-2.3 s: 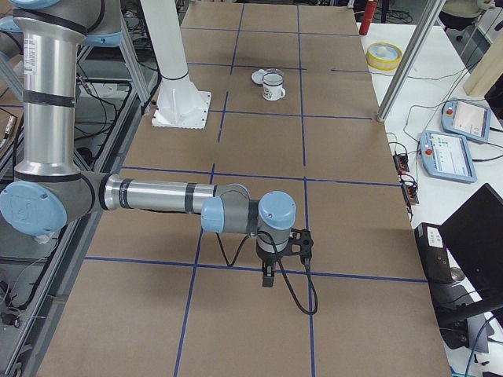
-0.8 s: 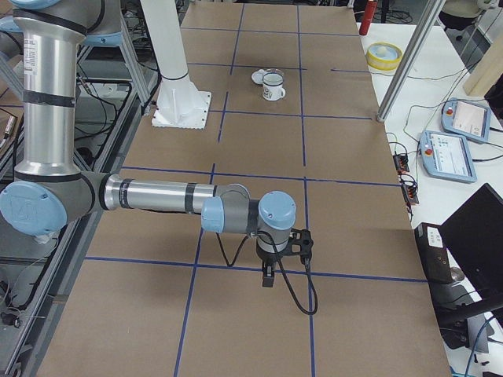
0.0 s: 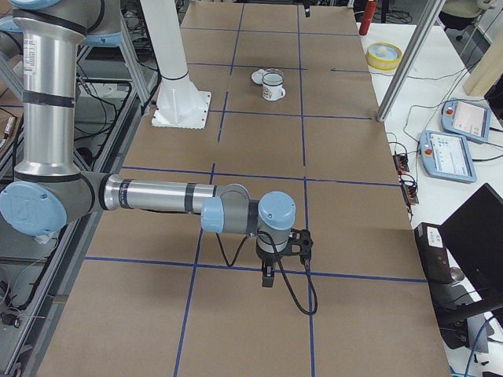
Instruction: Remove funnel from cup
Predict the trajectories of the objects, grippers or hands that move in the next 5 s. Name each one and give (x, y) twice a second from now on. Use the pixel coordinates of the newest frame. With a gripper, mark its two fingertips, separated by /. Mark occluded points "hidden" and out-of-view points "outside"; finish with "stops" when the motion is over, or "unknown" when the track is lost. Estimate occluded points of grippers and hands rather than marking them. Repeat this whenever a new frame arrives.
clear glass funnel: (273, 77) (273, 77) (273, 77) (273, 77) (273, 77) (273, 77) (273, 77) (273, 75) (286, 66) (303, 56) (319, 46)
robot's left gripper: (306, 16)/(306, 19) (289, 52)/(294, 57) (273, 71)/(279, 80) (273, 75)/(278, 85) (274, 79)/(279, 89) (275, 81)/(279, 90) (275, 83)/(278, 89) (275, 85)/(276, 85) (274, 69)/(274, 69) (295, 47)/(295, 47) (327, 43)/(328, 43)

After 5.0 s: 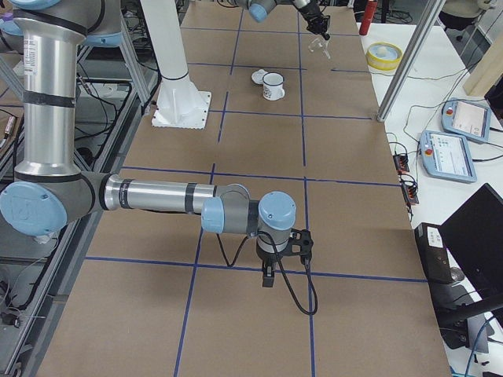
clear glass funnel: (319, 46) (326, 59) (331, 71) (329, 75) stops
robot's left gripper: (326, 42)/(326, 42) (340, 55)/(340, 55) (335, 66)/(335, 66) (332, 69)/(334, 68) (331, 65)/(338, 60) (307, 49)/(315, 50) (280, 44)/(282, 49) (259, 56)/(260, 64) (255, 62)/(255, 71) (256, 66)/(256, 75) (257, 69)/(257, 78)

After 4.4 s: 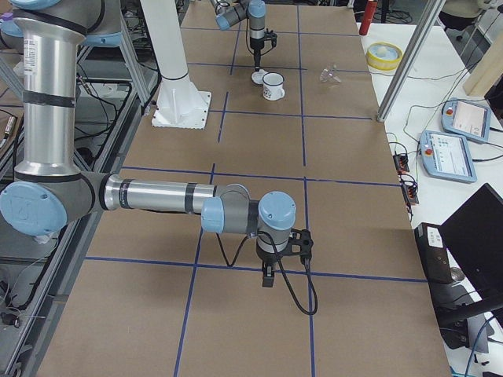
white lid with knob: (261, 77) (261, 77) (261, 77) (261, 77) (261, 77) (261, 77) (261, 77) (263, 74) (269, 66) (276, 58) (275, 63)
robot's left gripper: (256, 65)/(256, 74) (257, 69)/(257, 78) (259, 70)/(259, 78) (260, 70)/(260, 78) (262, 72)/(262, 80) (262, 71)/(262, 79) (262, 73)/(262, 78) (262, 72)/(262, 76) (264, 66)/(264, 69) (277, 54)/(277, 57) (277, 60)/(279, 63)

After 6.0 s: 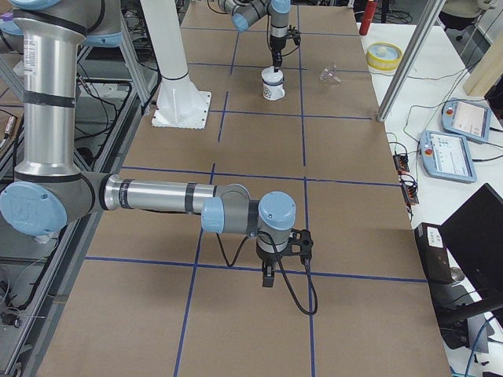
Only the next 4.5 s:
robot's left gripper: (273, 71)/(274, 74) (272, 72)/(273, 76) (273, 74)/(274, 78) (274, 73)/(275, 77) (279, 62)/(282, 71) (297, 35)/(297, 44) outside outside outside outside

